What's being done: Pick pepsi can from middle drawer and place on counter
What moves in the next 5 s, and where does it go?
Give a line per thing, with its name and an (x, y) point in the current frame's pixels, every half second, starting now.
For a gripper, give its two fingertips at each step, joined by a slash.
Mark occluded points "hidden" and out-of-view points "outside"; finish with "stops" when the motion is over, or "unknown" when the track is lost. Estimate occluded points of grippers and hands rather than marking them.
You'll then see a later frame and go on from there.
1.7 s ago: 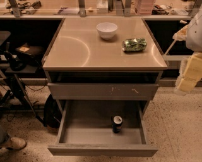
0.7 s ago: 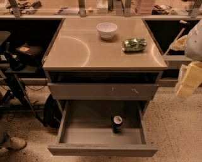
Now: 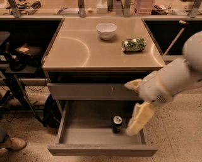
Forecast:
robot gripper: (129, 133)/(125, 85) (110, 144)/(110, 97) (91, 155)/(95, 108) (97, 150)/(109, 111) (112, 149)/(138, 124) (107, 146)/(133, 126) (102, 143)/(129, 129) (97, 140)/(125, 130) (95, 137)/(123, 127) (94, 133)/(122, 126) (92, 128)/(122, 126)

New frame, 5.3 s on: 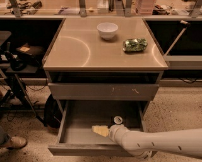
blue pepsi can: (117, 124) (114, 121) (112, 120) (111, 119) (111, 119) (110, 118) (109, 115) (105, 109) hidden hidden hidden
robot gripper: (92, 128)/(122, 126) (90, 122)/(119, 120) (89, 119)/(119, 119) (89, 120)/(118, 119) (86, 125)/(116, 124) (85, 124)/(114, 123) (81, 120)/(110, 120) (81, 113)/(109, 114) (87, 108)/(113, 110) (94, 103)/(118, 105) (94, 102)/(117, 104)

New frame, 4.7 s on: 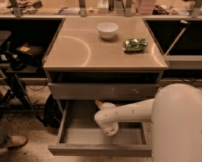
blue pepsi can: hidden hidden hidden (100, 103) (100, 103) (100, 102) (97, 106) (92, 113) (91, 119) (99, 117) (114, 109)
robot gripper: (96, 101)/(120, 104) (93, 102)/(116, 104) (91, 103)/(112, 105) (90, 104)/(109, 105) (92, 105)/(108, 106) (95, 105)/(106, 106) (92, 107)/(102, 110) (85, 113)/(97, 118) (85, 118)/(96, 124) (93, 116)/(103, 123) (107, 108)/(115, 115)

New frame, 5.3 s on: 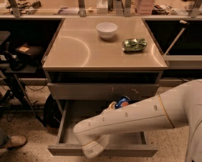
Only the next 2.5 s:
blue pepsi can: (122, 104) (123, 103) hidden hidden (114, 118) (99, 129)
robot gripper: (115, 103)/(122, 110) (119, 99)/(125, 106) (128, 92)/(130, 97) (134, 82)/(135, 85) (143, 72)/(144, 75) (147, 70)/(148, 73)

